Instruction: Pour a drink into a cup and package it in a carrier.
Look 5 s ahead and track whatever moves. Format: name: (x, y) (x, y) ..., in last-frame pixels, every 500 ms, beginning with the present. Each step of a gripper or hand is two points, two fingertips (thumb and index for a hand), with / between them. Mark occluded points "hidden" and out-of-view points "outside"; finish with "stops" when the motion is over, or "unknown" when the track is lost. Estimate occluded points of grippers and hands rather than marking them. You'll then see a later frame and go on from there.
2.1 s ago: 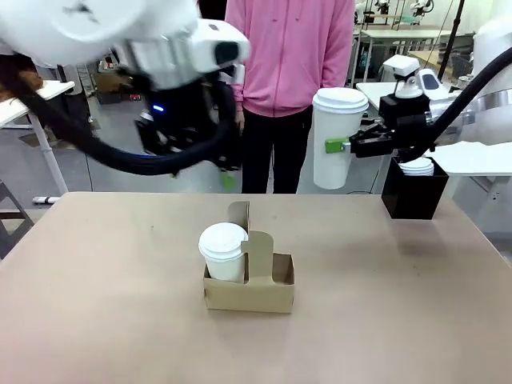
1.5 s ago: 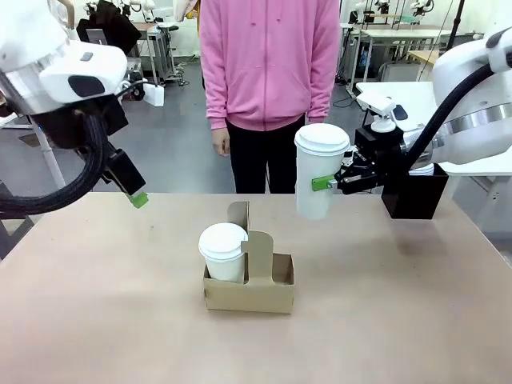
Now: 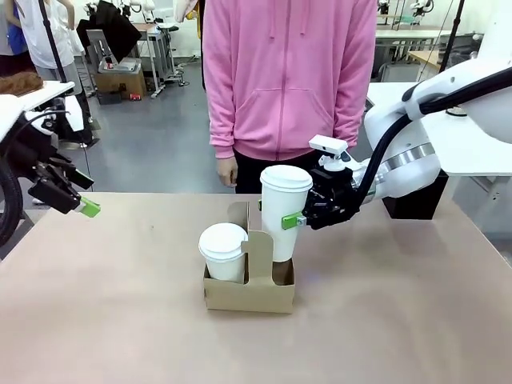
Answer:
white lidded paper cup: (284, 212) (280, 227) (277, 238) (274, 248) (273, 253) (273, 255) stops
hand on the left: (234, 181)/(231, 186) (221, 192)/(216, 198) (218, 196)/(213, 203) (222, 197)/(217, 203) (229, 195)/(223, 202) (236, 192)/(231, 199) stops
hand on the right: outside (322, 178)/(326, 185) (323, 180)/(327, 187) (325, 183)/(329, 191) (328, 185)/(333, 192) (333, 186)/(336, 192) (334, 188)/(339, 194) stops
robot's left gripper: (98, 213)/(94, 187) (85, 225)/(82, 201) (82, 227)/(78, 204) stops
robot's right gripper: (261, 207)/(283, 221) (255, 222)/(278, 237) (254, 236)/(278, 253) (253, 247)/(276, 265) (251, 254)/(276, 274) (254, 247)/(281, 270) (280, 225)/(305, 249) (352, 199)/(367, 216) (423, 205)/(424, 216) (440, 210)/(438, 221) (439, 210)/(437, 221)

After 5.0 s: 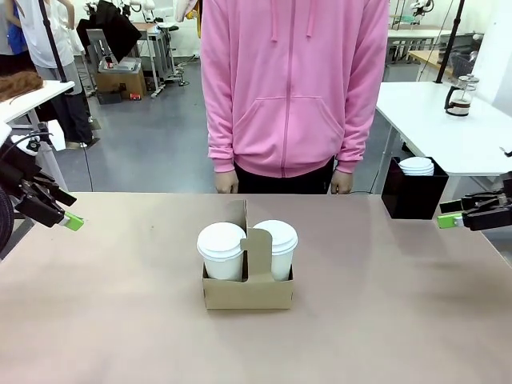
white lidded paper cup: (274, 257) (274, 257) (274, 257) (275, 246) (291, 199) (321, 159) (356, 129) (385, 118) (413, 109) (440, 101) (464, 102)
white lidded paper cup: (223, 259) (223, 259) (224, 259) (225, 252) (254, 206) (305, 165) (356, 135) (398, 123) (436, 114) (465, 104) (484, 102)
brown cardboard cup carrier: (248, 266) (248, 266) (248, 266) (250, 258) (272, 212) (311, 170) (354, 139) (390, 126) (423, 118) (451, 107) (473, 105)
hand on the left: (236, 190)/(230, 195) (263, 162)/(258, 168) (255, 205)/(249, 213) (251, 210)/(246, 219) (277, 159)/(270, 168) (322, 126)/(314, 132) (370, 98)/(363, 104) (407, 89)/(402, 95) (441, 81)/(437, 88) (471, 73)/(469, 79) (489, 73)/(495, 78)
hand on the right: (334, 191)/(339, 194) (335, 190)/(340, 194) (337, 188)/(335, 192) (338, 186)/(332, 190) (328, 174)/(323, 178) (323, 160)/(320, 165) outside outside outside outside outside

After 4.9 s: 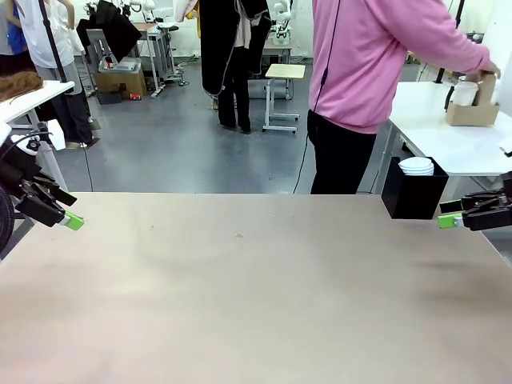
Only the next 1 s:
hand on the left: (490, 74)/(498, 78) (483, 73)/(482, 82) (346, 161)/(353, 166)

